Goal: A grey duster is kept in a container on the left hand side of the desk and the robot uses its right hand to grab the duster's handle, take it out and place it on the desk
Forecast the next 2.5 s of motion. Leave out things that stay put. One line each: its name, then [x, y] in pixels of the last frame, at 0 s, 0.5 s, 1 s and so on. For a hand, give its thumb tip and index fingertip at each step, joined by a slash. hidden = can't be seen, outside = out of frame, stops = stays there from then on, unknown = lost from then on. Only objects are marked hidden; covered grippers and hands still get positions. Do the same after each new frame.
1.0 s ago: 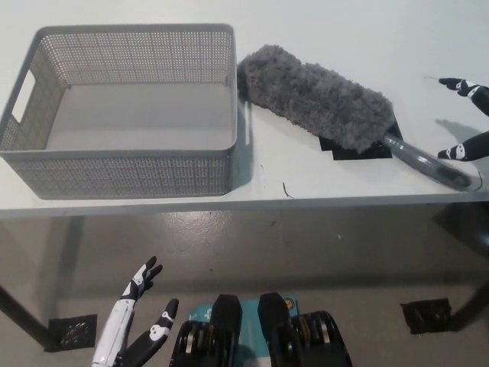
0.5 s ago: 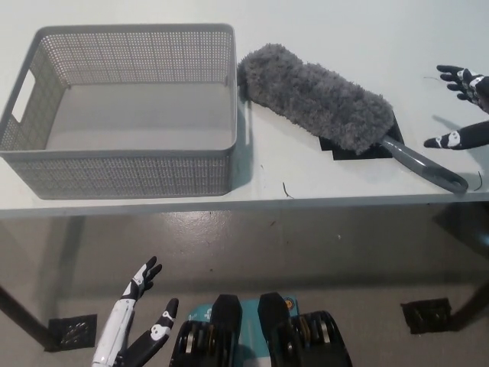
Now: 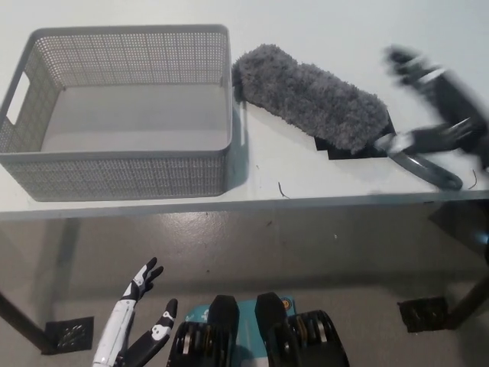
left robot hand: [173, 300]/[154, 258] [177, 300]/[158, 260] [181, 299]/[161, 258] [183, 293]/[163, 253] [183, 296]/[165, 255] [181, 320]/[167, 283]
right robot hand: [377, 144]/[388, 51] [223, 222]/[251, 102] [313, 317]/[354, 229] [344, 365]/[380, 294] [344, 365]/[380, 294] [351, 365]/[387, 309]

